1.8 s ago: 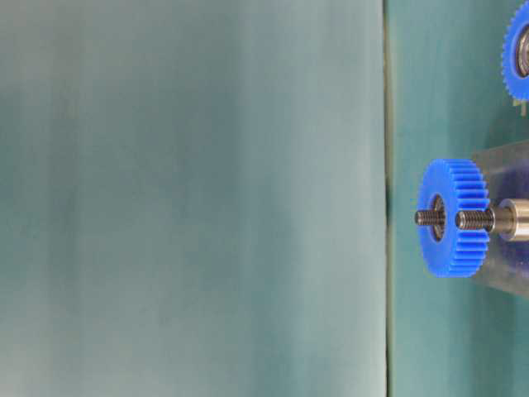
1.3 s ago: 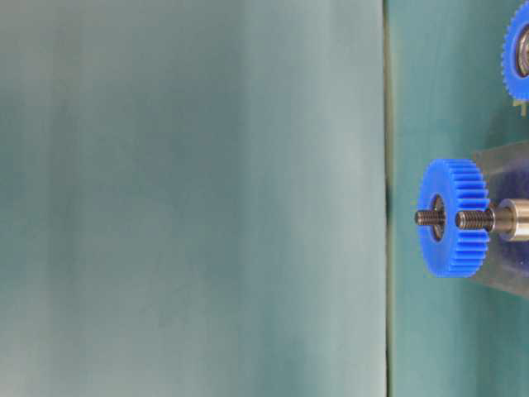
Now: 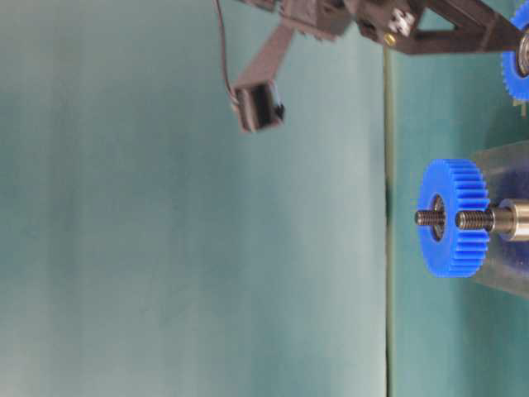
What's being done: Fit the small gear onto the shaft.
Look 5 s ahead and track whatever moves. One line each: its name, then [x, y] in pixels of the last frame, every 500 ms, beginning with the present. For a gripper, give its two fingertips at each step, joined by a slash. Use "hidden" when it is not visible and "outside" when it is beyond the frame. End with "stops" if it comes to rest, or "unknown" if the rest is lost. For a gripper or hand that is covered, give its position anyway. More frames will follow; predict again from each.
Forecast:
small blue gear: [526, 51] [525, 51] [513, 56] [478, 147] [456, 218] [464, 220] [480, 220] stops
black robot gripper: [523, 41]/[515, 37] [527, 50]/[523, 47] [510, 53]/[503, 51] [468, 143]/[461, 139] [444, 213]/[435, 208] [451, 217]/[443, 210] [453, 219]/[435, 205] [426, 223]/[432, 218] [450, 192]/[442, 192] [413, 199]/[410, 198] [443, 227]/[439, 222]

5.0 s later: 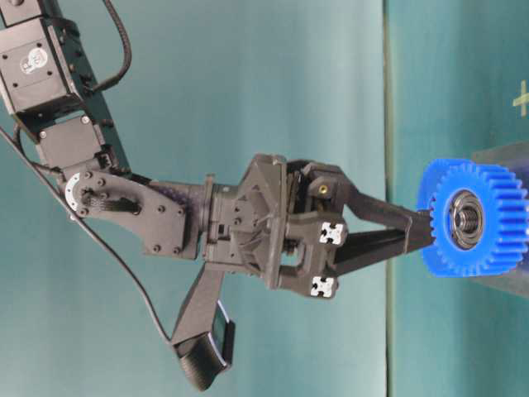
black robot gripper: [442, 228]/[438, 223] [471, 155]/[467, 157] [453, 234]/[446, 226] [453, 206]/[447, 203] [454, 179]/[449, 181] [463, 169]/[459, 171] [488, 140]/[483, 143] [443, 206]/[440, 203] [489, 151]/[484, 153] [396, 136]/[392, 136] [351, 123]/[348, 121]

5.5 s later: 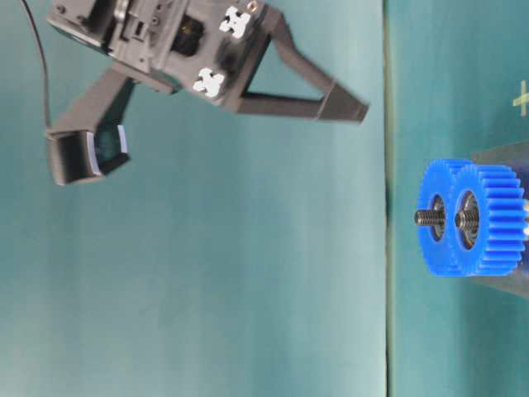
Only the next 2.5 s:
black robot gripper: [365, 113]/[363, 111] [349, 120]/[352, 115] [365, 109]/[369, 103] [374, 103]/[379, 97] stops

